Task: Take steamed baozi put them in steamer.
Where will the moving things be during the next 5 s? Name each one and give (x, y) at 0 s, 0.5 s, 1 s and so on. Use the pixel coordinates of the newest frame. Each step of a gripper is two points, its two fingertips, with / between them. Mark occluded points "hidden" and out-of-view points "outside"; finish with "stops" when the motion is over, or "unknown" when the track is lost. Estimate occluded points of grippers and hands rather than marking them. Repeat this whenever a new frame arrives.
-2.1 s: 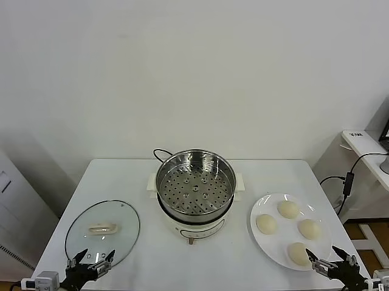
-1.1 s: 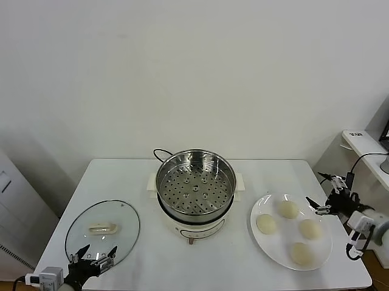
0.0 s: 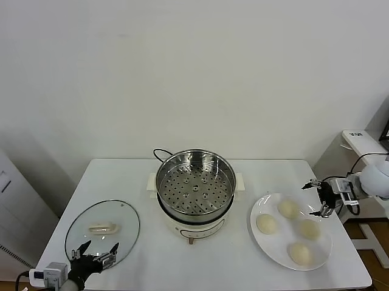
white steamed bun: (289, 209) (289, 209) (289, 209) (276, 191) (260, 169) (244, 147) (220, 152) (196, 157) (195, 167) (195, 171) (195, 170)
robot's right gripper: (303, 192)/(309, 215) (292, 196)/(299, 217) (286, 200)/(292, 217) (289, 204)/(293, 214) (277, 175)/(281, 185) (229, 140)/(237, 148) (199, 147)/(209, 151) (191, 160)/(201, 162) (192, 170)/(202, 172) (187, 170)/(206, 174) (202, 157)/(225, 164)

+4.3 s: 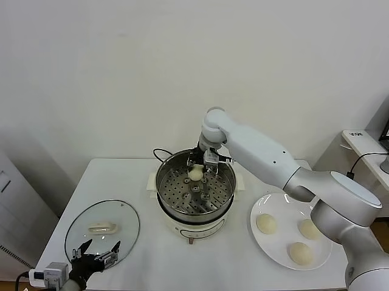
white steamed bun: (266, 224) (266, 224) (266, 224) (266, 224) (266, 224) (266, 224) (266, 224) (266, 221) (258, 188) (233, 178) (204, 176)
robot's right gripper: (189, 172)/(203, 174) (190, 163)/(212, 168) (230, 153)/(253, 164) (268, 174)/(283, 196) (268, 199)/(278, 222) (268, 209)/(276, 231) (266, 217)/(272, 233) (268, 215)/(272, 228) (259, 178)/(264, 192) (225, 161)/(227, 174) (196, 166)/(196, 179)

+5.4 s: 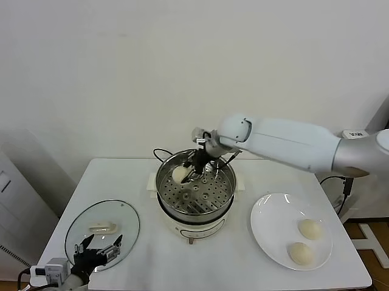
white steamed bun: (181, 175) (179, 178) (176, 182) stops
white steamed bun: (300, 253) (300, 253) (300, 253) (300, 253) (300, 253) (300, 253) (300, 253) (300, 253) (286, 243) (252, 218) (218, 193)
robot's right gripper: (185, 172)/(184, 185) (181, 179)/(180, 192) (197, 162)/(197, 183) (260, 168)/(268, 191) (290, 205)/(302, 230) (294, 227)/(308, 252) (297, 238)/(311, 263) (297, 247)/(306, 264) (297, 234)/(304, 246) (260, 165)/(267, 176) (205, 162)/(216, 170)

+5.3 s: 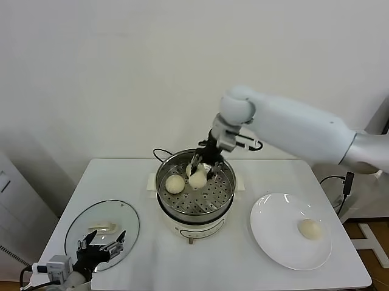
white steamed bun: (198, 178) (197, 199) (196, 206) stops
white steamed bun: (310, 229) (310, 229) (310, 229) (310, 229) (310, 229) (310, 229) (310, 229) (310, 229) (310, 228) (302, 220) (273, 201)
robot's right gripper: (192, 183)/(204, 186) (192, 205)/(204, 205) (187, 209)/(210, 208) (200, 171)/(223, 177) (256, 151)/(275, 168) (297, 181)/(311, 201) (307, 204)/(320, 226) (309, 218)/(322, 240) (309, 224)/(316, 236) (306, 214)/(311, 225) (276, 175)/(280, 186)

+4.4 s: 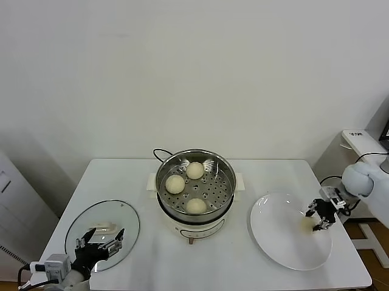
white steamed bun: (308, 224) (279, 205) (249, 186) (220, 167) (216, 178) (215, 184) stops
robot's left gripper: (95, 231)/(122, 231) (95, 231)/(121, 230) (96, 229)/(123, 229) (96, 228)/(123, 228) (96, 228)/(123, 228) (96, 228)/(123, 228) (94, 225)/(121, 224) (90, 219)/(117, 218) (67, 210)/(95, 216) (73, 212)/(90, 226) (91, 220)/(97, 234)
robot's right gripper: (307, 219)/(313, 230) (284, 182)/(288, 194) (247, 163)/(249, 174) (226, 164)/(227, 175) (221, 176)/(221, 187) (220, 173)/(219, 194) (221, 153)/(214, 171) (248, 123)/(232, 136) (284, 134)/(262, 138) (309, 163)/(285, 162) (316, 174)/(292, 172)

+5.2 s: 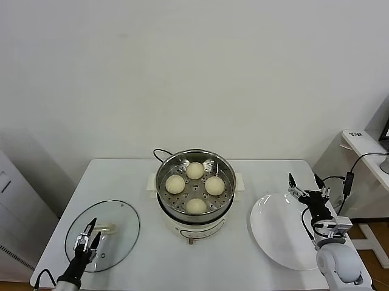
glass lid with cream handle: (102, 235) (102, 235) (101, 233) (96, 221) (91, 193) (112, 179) (145, 171) (168, 171) (183, 175) (192, 179) (196, 182)
robot's left gripper: (95, 220)/(100, 234) (97, 211)/(100, 224) (99, 212)/(101, 220) (95, 207)/(95, 208) (84, 175)/(84, 176) (106, 160)/(107, 161) (141, 150)/(142, 152) (167, 150)/(168, 151) (182, 155)/(182, 156) (191, 157)/(191, 159) (195, 161)/(195, 162)
robot's right gripper: (318, 177)/(294, 174) (320, 178)/(296, 177) (322, 176)/(298, 174) (323, 175)/(299, 173) (324, 172)/(299, 171) (326, 170)/(301, 169) (328, 169)/(303, 167) stops

